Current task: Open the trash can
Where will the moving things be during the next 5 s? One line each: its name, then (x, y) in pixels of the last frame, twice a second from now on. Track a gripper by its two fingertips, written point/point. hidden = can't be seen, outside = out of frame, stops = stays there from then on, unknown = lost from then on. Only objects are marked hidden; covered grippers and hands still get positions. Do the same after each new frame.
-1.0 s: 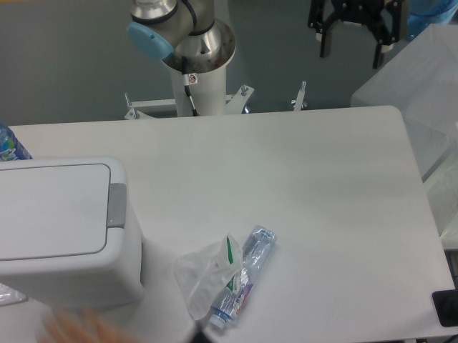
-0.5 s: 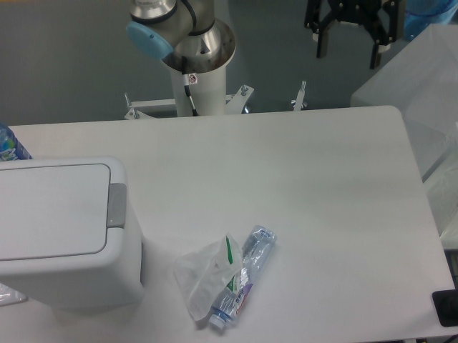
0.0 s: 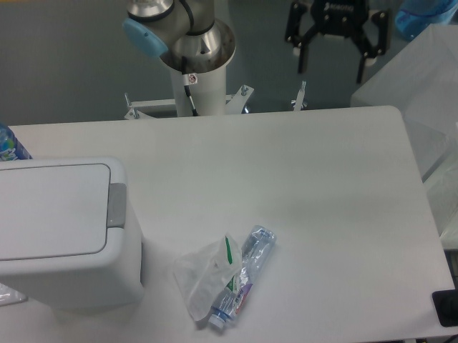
gripper: (361, 79)/(306, 70) (328, 112)/(269, 103) (274, 144)/(215, 132) (223, 196)/(163, 184) (202, 215)/(143, 204) (188, 216)/(132, 204) (188, 215)/(132, 203) (183, 216)/(128, 204) (176, 217)/(121, 204) stops

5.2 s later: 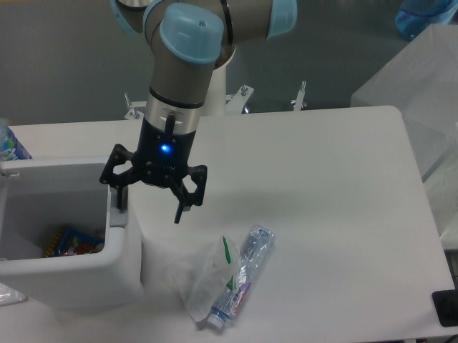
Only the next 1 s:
gripper: (176, 220)/(122, 208) (175, 220)/(119, 207) (212, 210)/(151, 199)

